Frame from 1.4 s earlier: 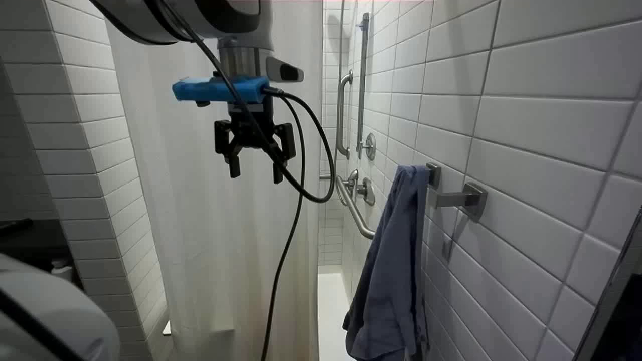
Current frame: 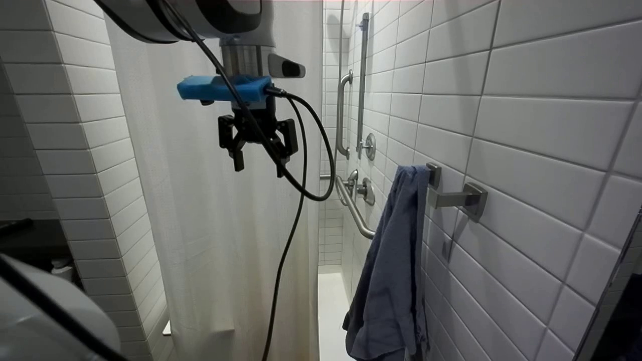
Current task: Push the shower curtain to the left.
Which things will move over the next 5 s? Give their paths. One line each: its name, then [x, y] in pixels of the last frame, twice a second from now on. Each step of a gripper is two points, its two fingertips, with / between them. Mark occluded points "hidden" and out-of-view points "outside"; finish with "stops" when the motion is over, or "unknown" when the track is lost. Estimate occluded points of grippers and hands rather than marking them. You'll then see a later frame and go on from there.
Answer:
gripper: [281, 177]/[243, 172] [294, 162]/[260, 157] [296, 163]/[262, 157] [302, 160]/[268, 154] [305, 151]/[273, 142] [319, 143]/[289, 136] [320, 144]/[290, 137] [326, 135]/[298, 129] [327, 127]/[300, 119] [332, 126]/[307, 118] [326, 132]/[309, 127]

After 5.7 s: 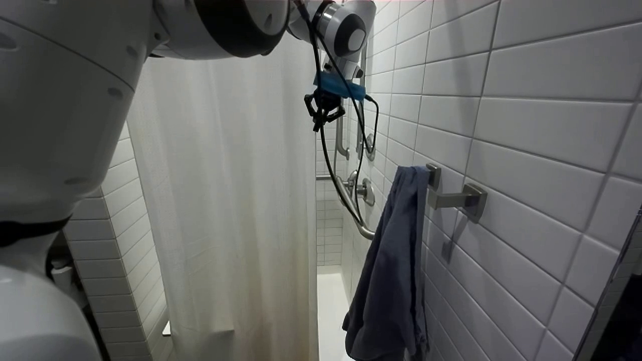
white shower curtain: [227, 174] [222, 175] [218, 175] [206, 178] [194, 181] [180, 183] [173, 181] [178, 181] [184, 181] [188, 182] [190, 183]
gripper: [314, 131]/[314, 131] [296, 132]/[296, 132] [273, 129]/[273, 129] [250, 126]/[250, 126] [222, 130]/[222, 130] [186, 124]/[186, 124] [120, 130]/[120, 130] [124, 149]/[110, 148] [208, 151]/[180, 150] [270, 135]/[241, 137] [315, 123]/[285, 126]

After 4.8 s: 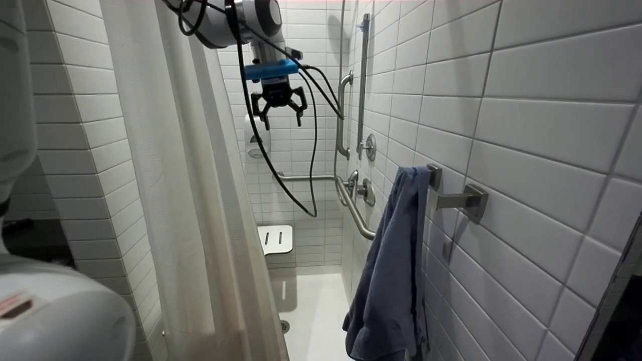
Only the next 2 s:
gripper: [298, 127]/[269, 130] [338, 117]/[306, 120] [351, 119]/[317, 118] stops

